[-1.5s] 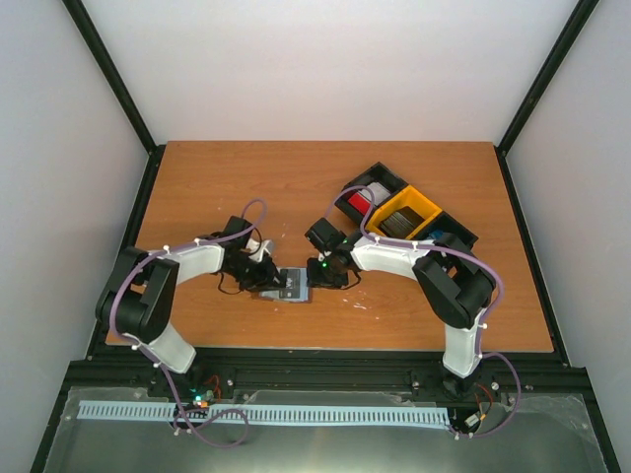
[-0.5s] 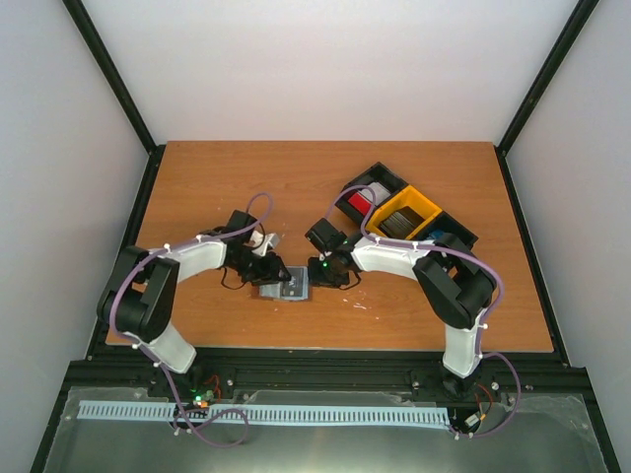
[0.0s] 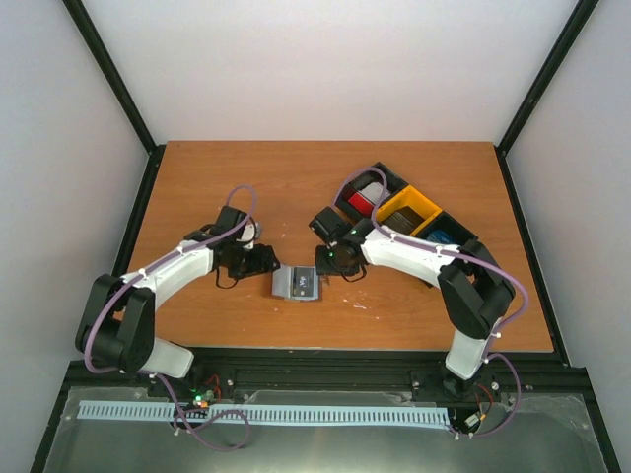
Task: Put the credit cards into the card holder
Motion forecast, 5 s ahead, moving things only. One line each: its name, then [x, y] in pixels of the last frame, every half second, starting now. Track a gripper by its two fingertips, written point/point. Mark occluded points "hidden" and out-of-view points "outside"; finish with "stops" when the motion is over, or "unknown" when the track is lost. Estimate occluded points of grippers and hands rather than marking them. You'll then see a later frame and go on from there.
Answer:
robot's left gripper: [258, 271]/[280, 266] [264, 283]/[274, 280] [267, 284]/[273, 282] [267, 284]/[273, 282] [268, 284]/[274, 282] [269, 285]/[275, 283] [269, 285]/[276, 283] [270, 284]/[277, 282] [262, 280]/[270, 278] [273, 263]/[284, 261] [274, 250]/[290, 248]
robot's right gripper: [319, 268]/[336, 269] [304, 271]/[314, 272] [305, 280]/[315, 281] [299, 280]/[310, 282] [293, 278]/[304, 281] [287, 275]/[299, 279] [283, 273]/[295, 277] [292, 276]/[305, 279] [292, 275]/[304, 276] [309, 265]/[322, 265] [391, 208]/[407, 210]

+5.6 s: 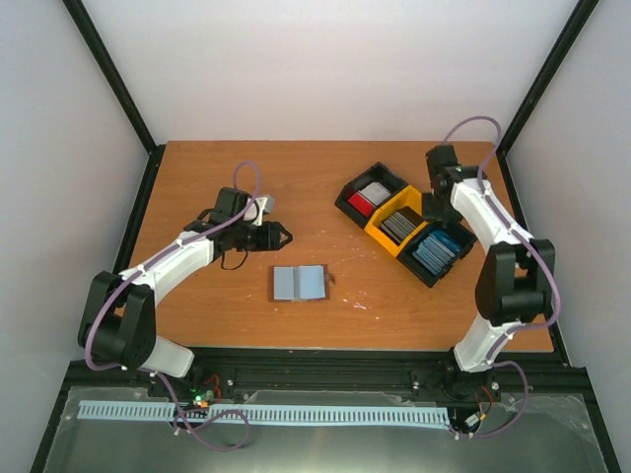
black and yellow three-bin card tray: [405, 222] [405, 222] [405, 222] [406, 221] [406, 221] [407, 219] [408, 219] [408, 219] [401, 215] [387, 207] [385, 205]
robot's right gripper: [433, 216]/[448, 216] [439, 246]/[449, 246] [437, 241]/[447, 240] [442, 234]/[452, 234] [439, 238]/[450, 238] [444, 234]/[453, 234] [457, 227]/[462, 226] [436, 233]/[455, 231] [423, 235]/[444, 234] [399, 225]/[422, 219] [414, 232]/[427, 228]

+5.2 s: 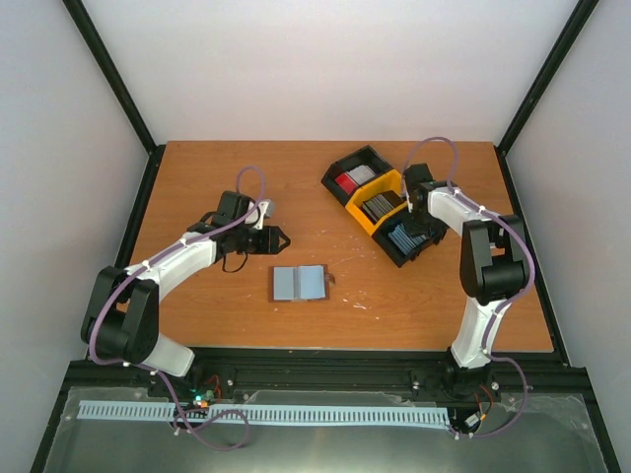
blue credit card: hidden hidden hidden hidden hidden [428, 224] [428, 224] [427, 224] [426, 222] [391, 204] [357, 196]
robot's left gripper: [277, 243]/[290, 242] [277, 243]/[290, 242] [277, 243]/[290, 242] [277, 242]/[290, 242] [277, 242]/[290, 242] [277, 242]/[290, 242] [277, 243]/[290, 242] [277, 242]/[290, 242] [287, 227]/[301, 227] [321, 203]/[332, 201] [332, 200]/[340, 196]
robot's right gripper: [416, 232]/[428, 228] [420, 227]/[433, 223] [421, 226]/[436, 223] [420, 228]/[436, 225] [422, 227]/[436, 224] [432, 221]/[440, 220] [435, 216]/[442, 214] [434, 218]/[435, 217] [436, 205]/[437, 205] [398, 202]/[398, 202] [362, 196]/[363, 196]

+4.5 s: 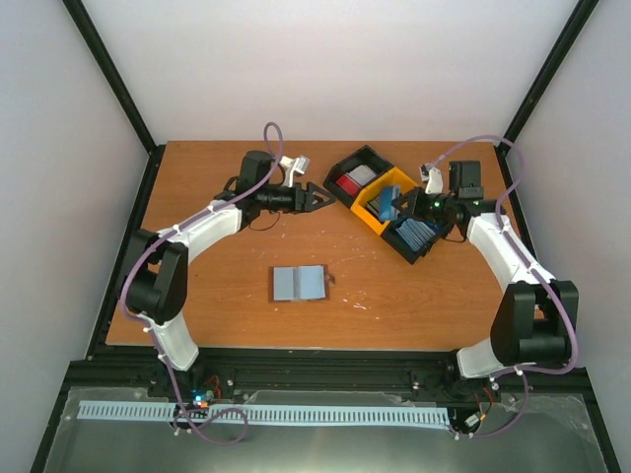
blue credit card: [388, 203] [355, 195] [356, 191] [363, 181] [369, 171] [381, 172] [398, 180] [407, 185] stops
robot's left gripper: [324, 202]/[335, 200] [333, 200]/[340, 196] [350, 196]/[352, 193] [356, 185]/[356, 185] [361, 166]/[361, 166] [378, 173]/[378, 173] [391, 188]/[392, 186] [400, 193]/[400, 192] stops
robot's right gripper: [394, 203]/[394, 203] [362, 196]/[362, 196] [362, 192]/[362, 193] [371, 177]/[374, 181] [372, 170]/[375, 173] [388, 183]/[389, 184] [410, 190]/[410, 191] [410, 195]/[411, 195] [423, 178]/[425, 184] [428, 167]/[429, 172] [428, 170]/[429, 172]

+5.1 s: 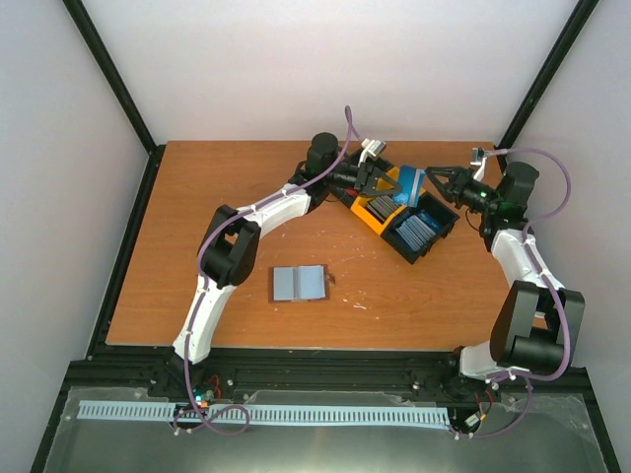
blue credit card: [409, 185] [408, 186] [410, 185] [413, 197] [413, 204] [412, 205] [402, 203] [386, 197] [369, 200] [361, 197] [348, 191]
blue credit card: [412, 186] [411, 187] [413, 186] [417, 198] [417, 205] [422, 207] [429, 212] [430, 217] [429, 222] [428, 224] hidden
robot's left gripper: [401, 191]/[401, 191] [402, 191]/[402, 191] [403, 190]/[403, 190] [407, 201]/[408, 201] [406, 207]/[407, 206] [404, 206]/[404, 206] [398, 208]/[398, 208] [378, 187]/[378, 187] [362, 201]/[362, 201] [356, 199]/[356, 199] [340, 192]/[340, 192]
robot's right gripper: [428, 170]/[428, 173] [422, 175]/[423, 177] [417, 178]/[417, 179] [422, 191]/[422, 191] [422, 198]/[422, 199] [430, 200]/[430, 201] [440, 204]/[440, 205] [435, 208]/[435, 209] [434, 210]/[436, 213] [435, 202]/[447, 212] [369, 197]/[384, 204]

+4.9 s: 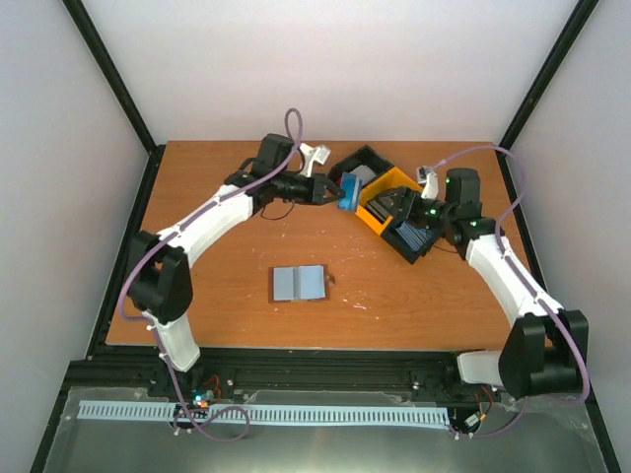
blue credit card: [349, 192] [343, 182] [337, 184] [332, 181] [329, 211] [318, 246] [312, 259] [305, 272] [297, 281] [289, 282] [288, 282]
robot's left gripper: [343, 194]/[343, 194] [335, 185]/[335, 185] [328, 186]/[328, 186] [323, 186]/[324, 182] [280, 214]/[302, 204] [258, 272]/[278, 263] [265, 285]/[277, 279] stops
robot's right gripper: [376, 197]/[392, 206] [339, 179]/[344, 184] [339, 183]/[341, 187] [334, 183]/[334, 184] [337, 215]/[338, 216] [314, 259]/[315, 259] [312, 278]/[313, 278] [304, 283]/[305, 283] [300, 282]/[301, 282] [290, 283]/[291, 283] [286, 278]/[295, 282]

